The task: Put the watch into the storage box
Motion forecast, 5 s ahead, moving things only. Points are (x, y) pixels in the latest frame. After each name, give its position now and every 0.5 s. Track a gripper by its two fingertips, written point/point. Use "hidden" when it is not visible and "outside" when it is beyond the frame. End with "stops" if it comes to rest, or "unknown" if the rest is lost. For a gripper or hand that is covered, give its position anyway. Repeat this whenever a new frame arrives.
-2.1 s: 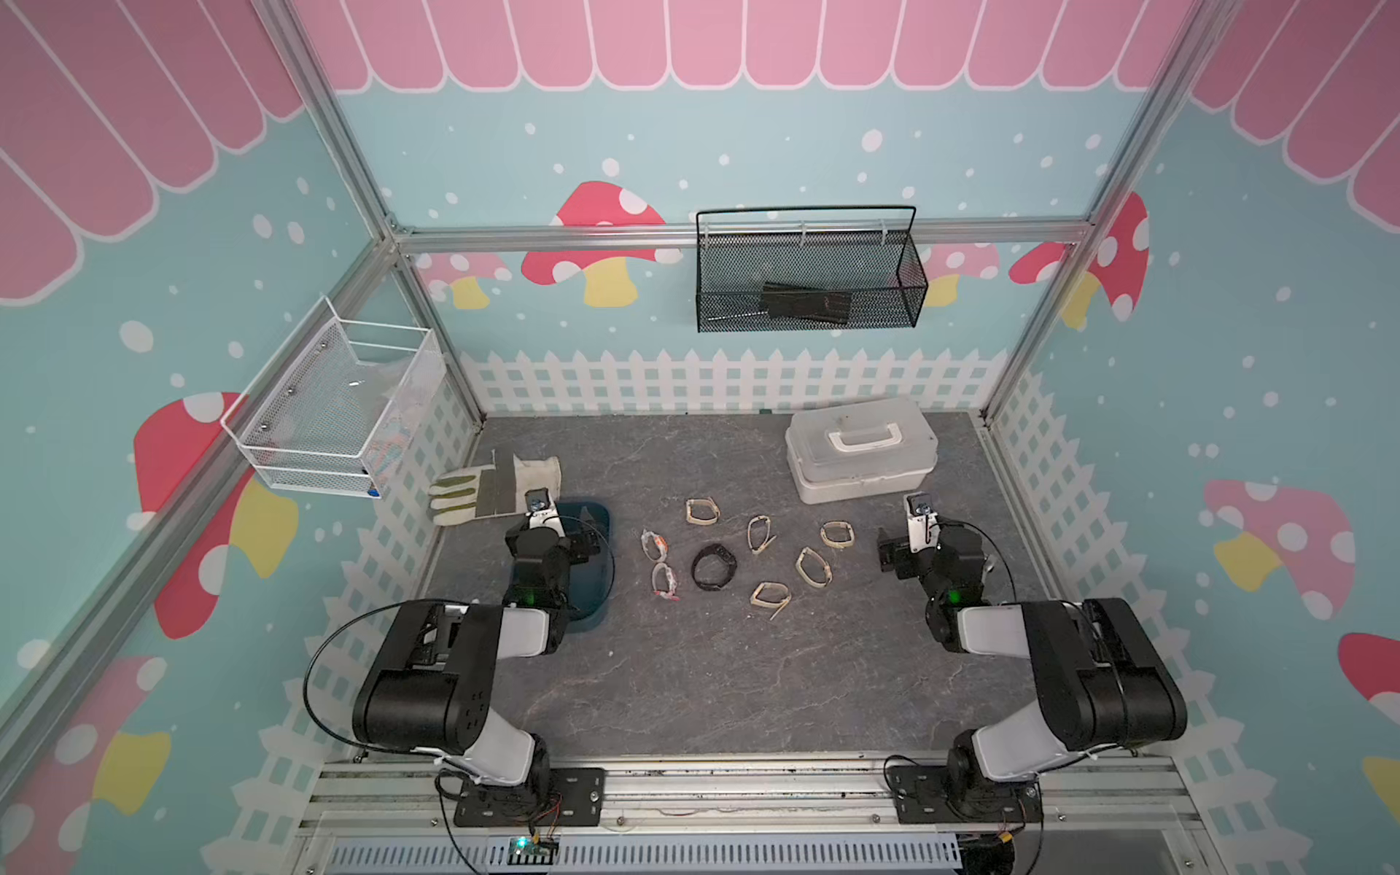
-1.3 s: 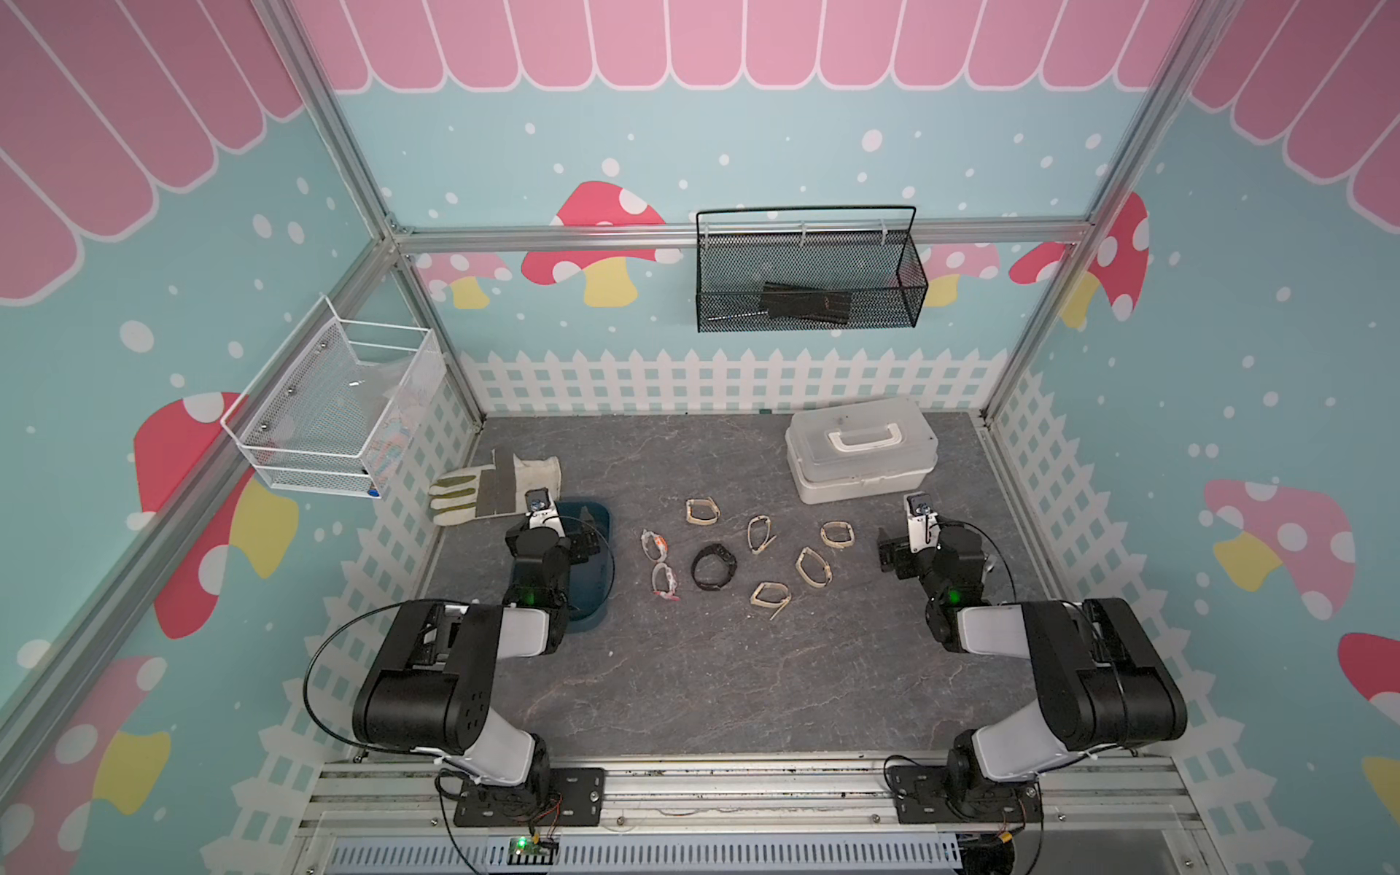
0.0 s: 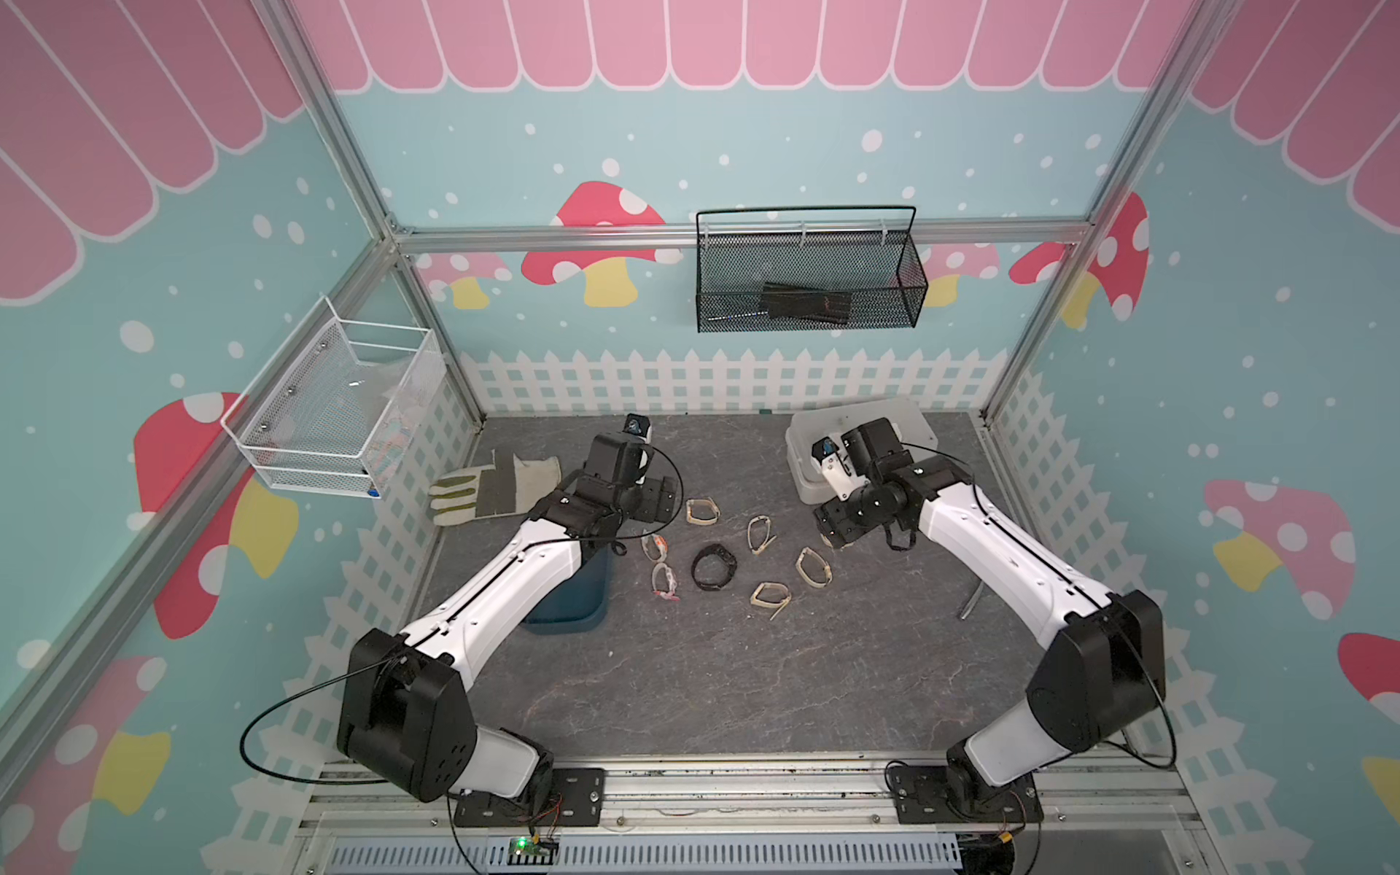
beige watch: (836, 534) (836, 534) (836, 534) (836, 534) (836, 534) (836, 534) (836, 534) (836, 534) (836, 534) hidden (771, 488)
robot's left gripper: (612, 474)/(668, 487) (619, 476)/(674, 490) (626, 478)/(680, 492) (631, 479)/(685, 495) (631, 479)/(685, 495) (631, 479)/(685, 495) (631, 479)/(685, 495) (633, 480)/(686, 496) (635, 481)/(688, 498) (650, 481)/(702, 497) (645, 481)/(694, 506)
robot's right gripper: (820, 528)/(857, 504) (808, 531)/(827, 521) (815, 536)/(831, 528) (819, 537)/(831, 531) (820, 536)/(827, 533) (817, 535)/(826, 531) (815, 536)/(828, 529) (815, 536)/(827, 530) (821, 537)/(823, 536) (808, 512)/(810, 511) (767, 491)/(767, 490)

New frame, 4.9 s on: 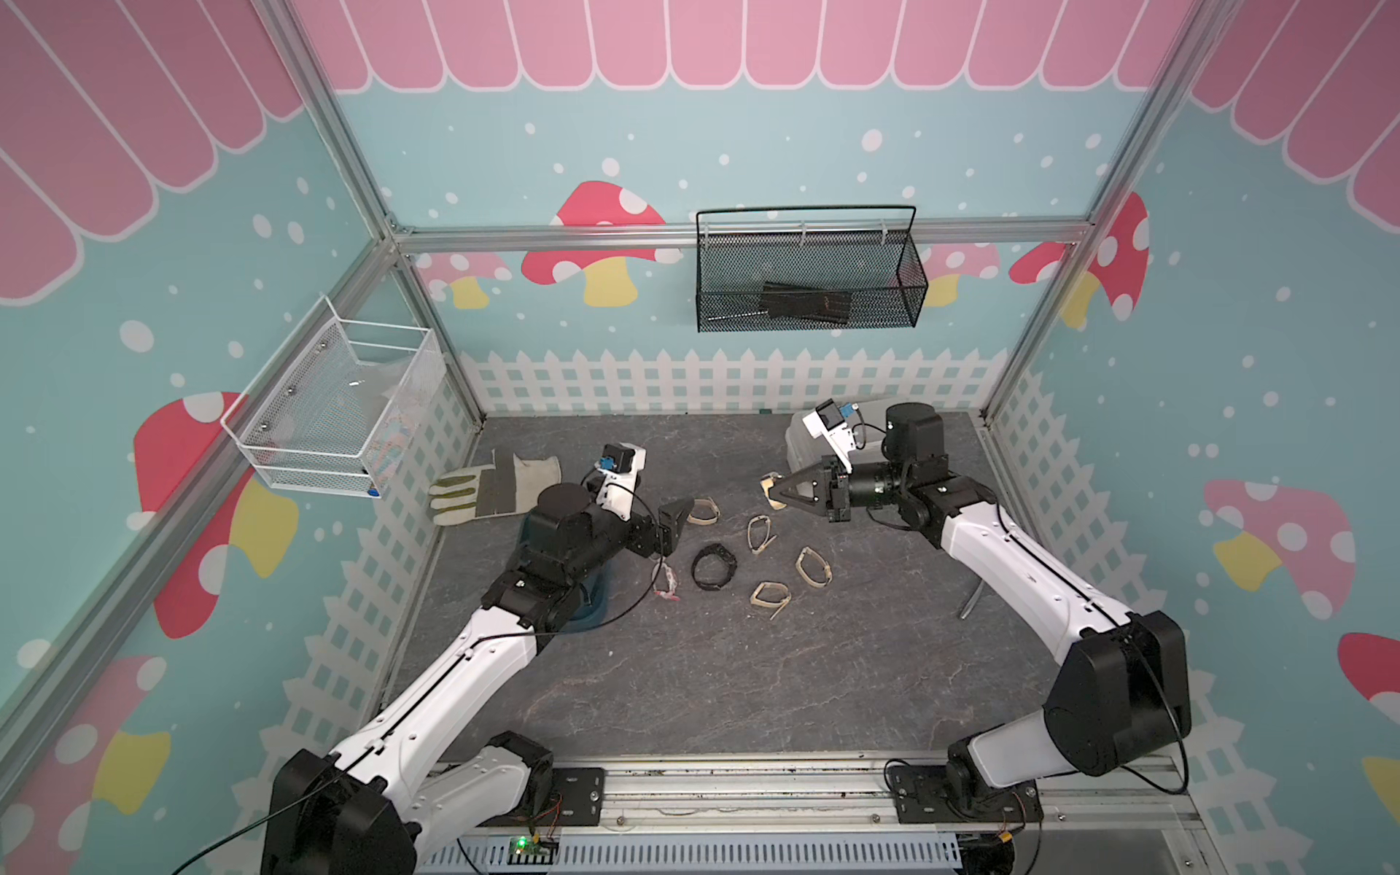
beige watch: (774, 490) (755, 487) (735, 505) (727, 514) (721, 516) (716, 514) hidden hidden hidden (571, 523) (574, 526)
robot's left gripper: (642, 480)/(692, 502) (658, 467)/(708, 503) (671, 470)/(718, 512) (689, 478)/(717, 507) (699, 487)/(716, 506) (707, 500)/(708, 502) (701, 491)/(702, 492) (644, 464)/(645, 465) (563, 481)/(564, 481) (561, 519)/(563, 518) (561, 525)/(563, 525)
robot's right gripper: (770, 493)/(770, 492) (757, 488)/(756, 488) (735, 503)/(734, 503) (726, 516)/(725, 515) (722, 517)/(721, 517) (715, 512)/(714, 512) (721, 510)/(707, 507) (769, 463)/(780, 443) (768, 511)/(792, 492) (769, 527)/(794, 506) (761, 537)/(785, 516)

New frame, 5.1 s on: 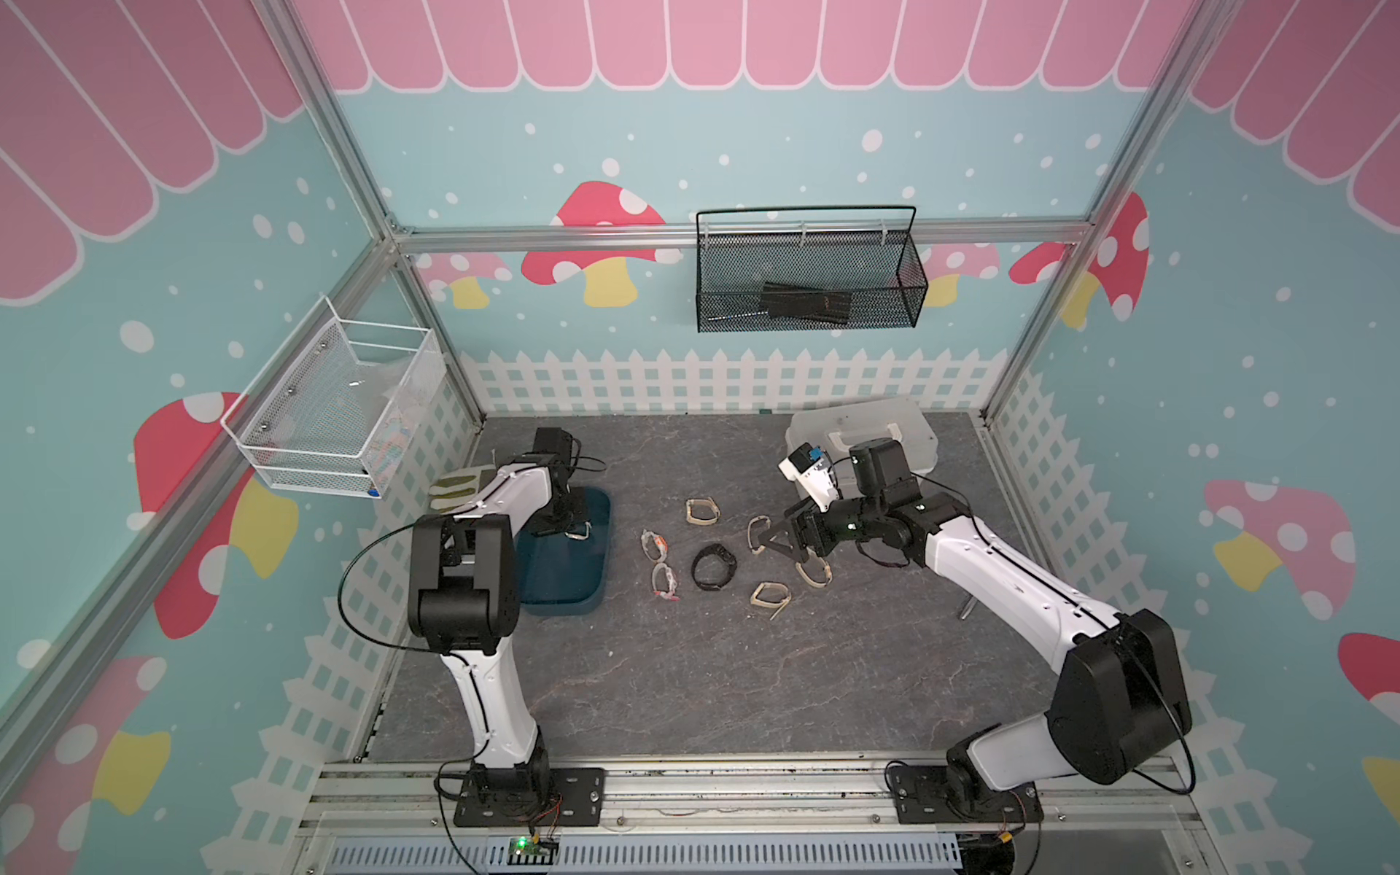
beige watch: (702, 512) (702, 512) (702, 512) (702, 512) (702, 512) (702, 512) (702, 512) (701, 512) (700, 512) (700, 498) (700, 474)
robot's left gripper: (563, 526)/(565, 525) (567, 525)/(572, 524) (568, 522)/(583, 518) (557, 480)/(574, 475) (581, 463)/(601, 459) (604, 462)/(622, 460) (608, 460)/(627, 458) (613, 461)/(632, 459) (613, 463)/(632, 462) (604, 451)/(623, 450) (664, 459)/(678, 464)
robot's right gripper: (760, 539)/(785, 517) (753, 553)/(781, 528) (754, 554)/(782, 528) (747, 546)/(775, 521) (714, 519)/(737, 500) (692, 506)/(710, 489) (692, 524)/(702, 509) (696, 526)/(700, 520) (696, 523)/(697, 522) (703, 462)/(704, 461) (718, 431)/(718, 431)

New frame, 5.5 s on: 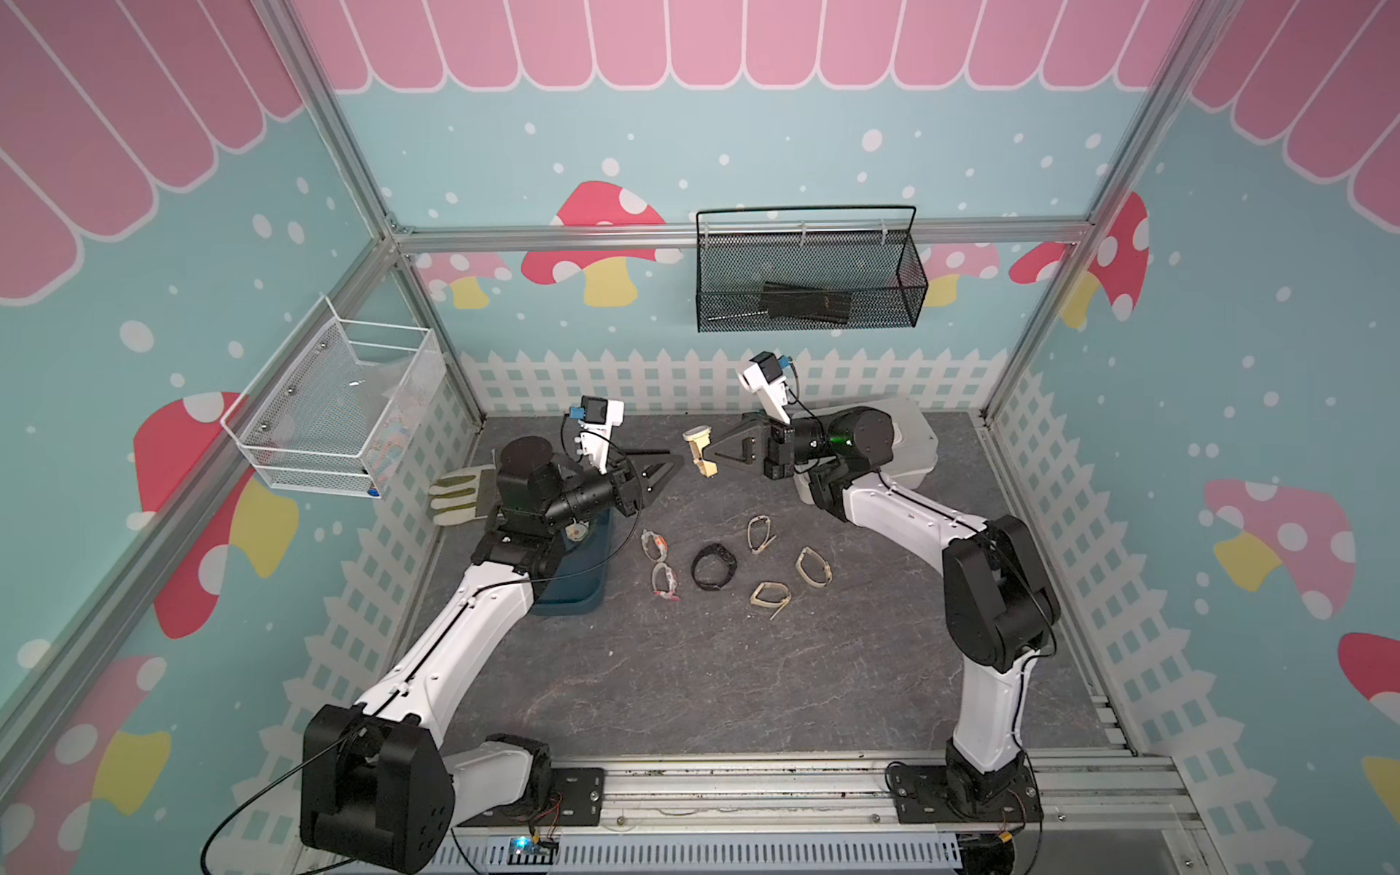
beige watch: (700, 451) (699, 451) (698, 451) (695, 454) (689, 459) (682, 463) (673, 460) (634, 459) (589, 491) (545, 523) (548, 527)
robot's left gripper: (670, 455)/(682, 461) (676, 454)/(686, 459) (675, 461)/(685, 468) (678, 457)/(687, 464) (682, 456)/(688, 461) (683, 456)/(687, 460) (680, 459)/(681, 459) (612, 443)/(613, 443) (549, 507)/(550, 507) (535, 523)/(537, 522) (539, 530)/(543, 529)
robot's right gripper: (704, 453)/(703, 452) (690, 462)/(688, 462) (701, 452)/(699, 451) (703, 456)/(702, 455) (692, 462)/(691, 461) (684, 465)/(682, 464) (688, 468)/(676, 460) (726, 457)/(717, 452) (733, 470)/(740, 454) (735, 487)/(746, 473) (734, 499)/(749, 484)

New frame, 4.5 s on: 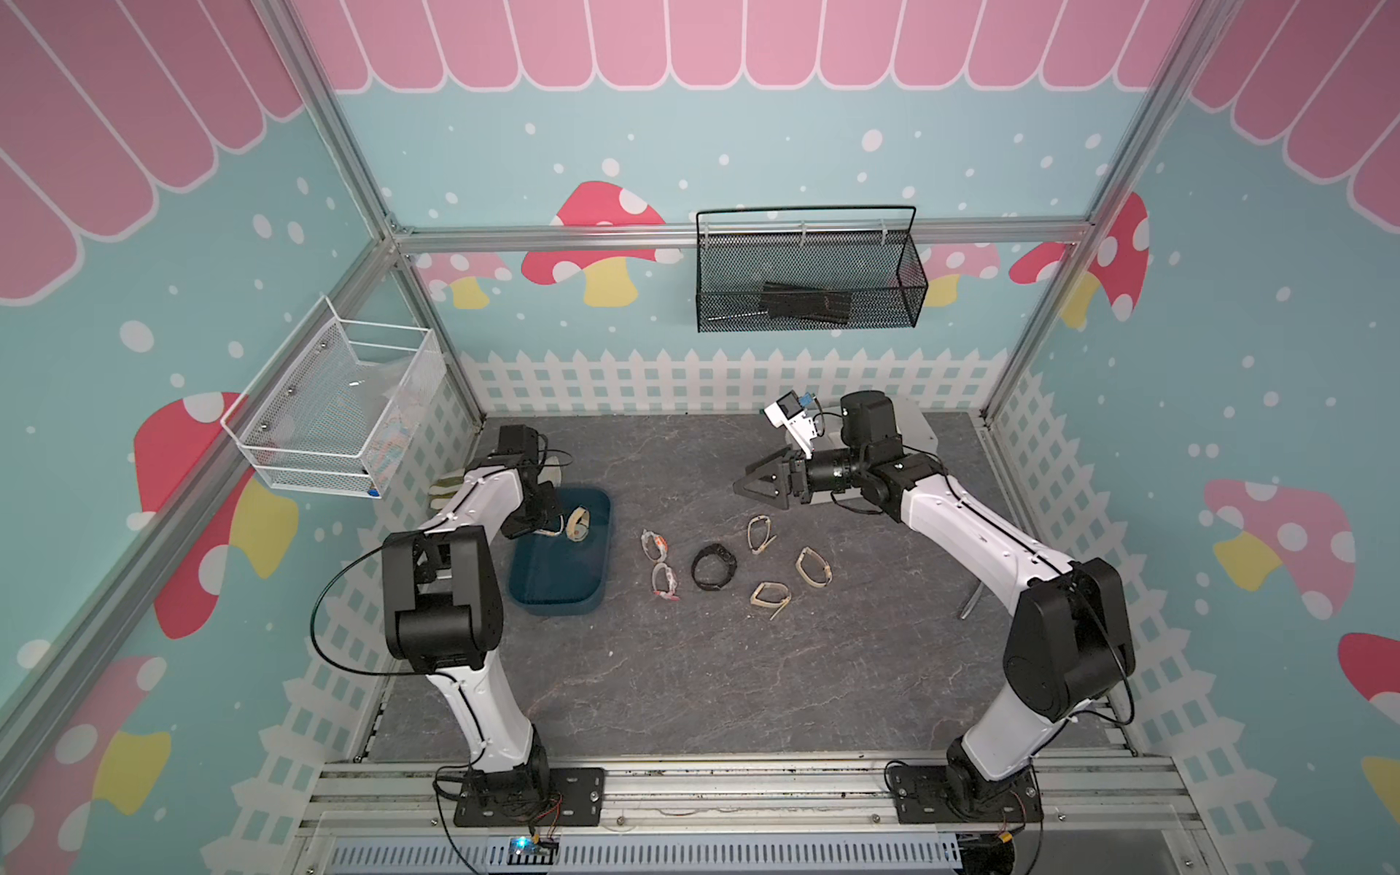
beige watch with round face: (759, 534) (759, 534) (759, 534) (759, 534) (759, 534) (759, 534) (759, 534) (759, 534) (738, 483) (717, 458) (697, 444)
robot's left gripper: (535, 523)/(537, 522) (539, 530)/(543, 529) (534, 526)/(548, 521) (592, 457)/(609, 454) (627, 468)/(643, 465) (629, 455)/(645, 453) (631, 456)/(646, 454) (630, 455)/(646, 453) (624, 453)/(637, 451) (651, 448)/(662, 450) (671, 456)/(679, 462)
robot's right gripper: (735, 487)/(746, 473) (734, 499)/(749, 484) (743, 508)/(772, 493) (751, 528)/(772, 516) (749, 530)/(761, 522) (747, 538)/(755, 532) (744, 542)/(752, 536) (748, 541)/(750, 540) (730, 498)/(732, 497) (713, 478)/(713, 478) (695, 449)/(694, 448)

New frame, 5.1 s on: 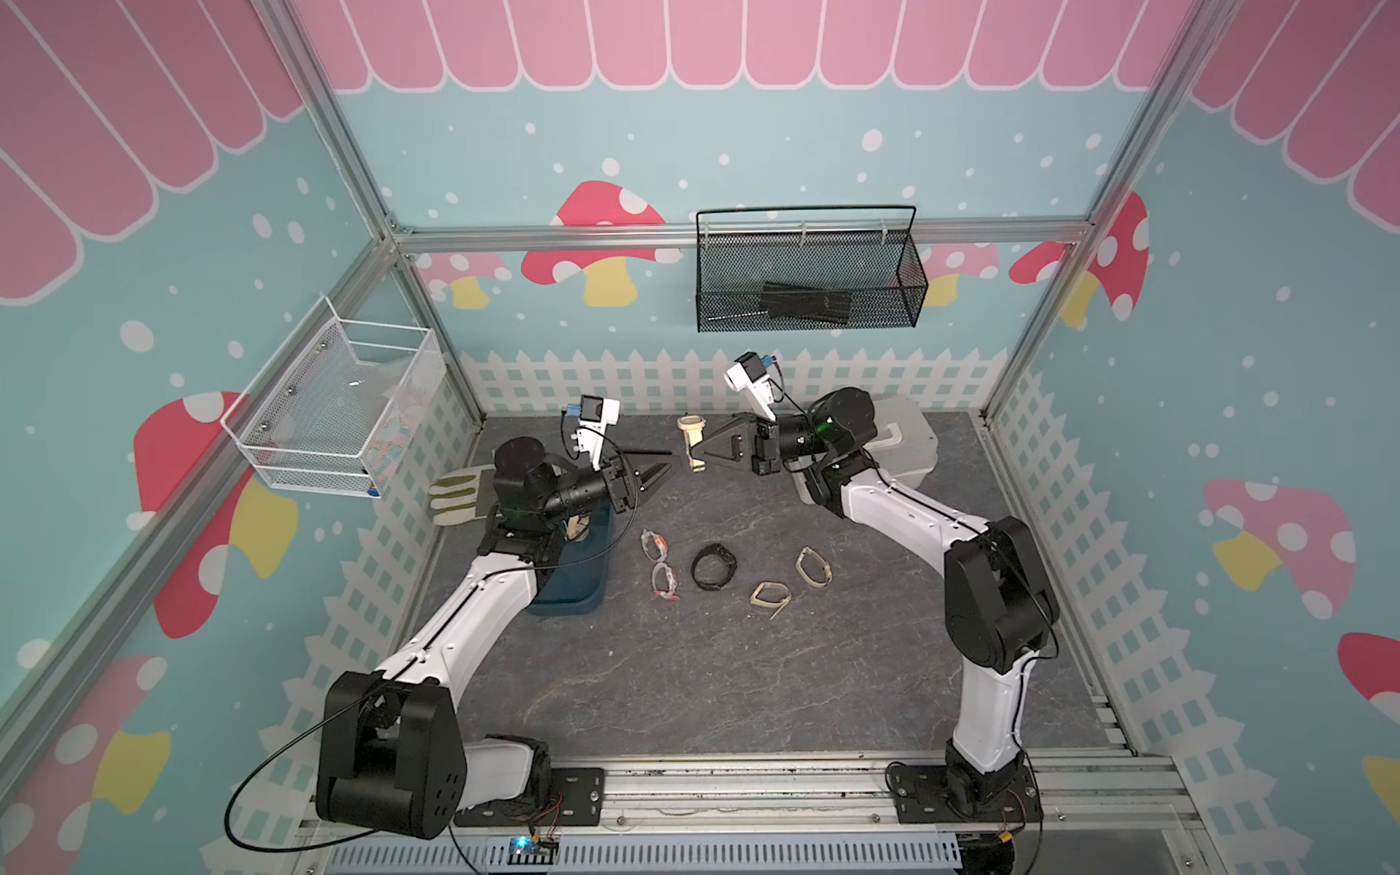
beige watch with round face: (693, 442) (682, 458) (675, 467) (672, 466) (641, 464) (603, 472) (577, 514) (585, 521) (589, 521) (593, 521) hidden
robot's left gripper: (672, 457)/(680, 462) (673, 458)/(681, 464) (676, 461)/(680, 465) (677, 465)/(678, 465) (650, 457)/(651, 457) (588, 469)/(590, 469) (565, 518)/(566, 517) (574, 511)/(576, 510) (580, 511)/(581, 510) (581, 510)/(589, 509) (581, 511)/(593, 509)
robot's right gripper: (692, 452)/(691, 451) (680, 471)/(680, 470) (672, 478)/(671, 478) (672, 489)/(668, 483) (680, 499)/(683, 469) (693, 508)/(707, 477) (695, 514)/(709, 484) (696, 520)/(711, 491) stops

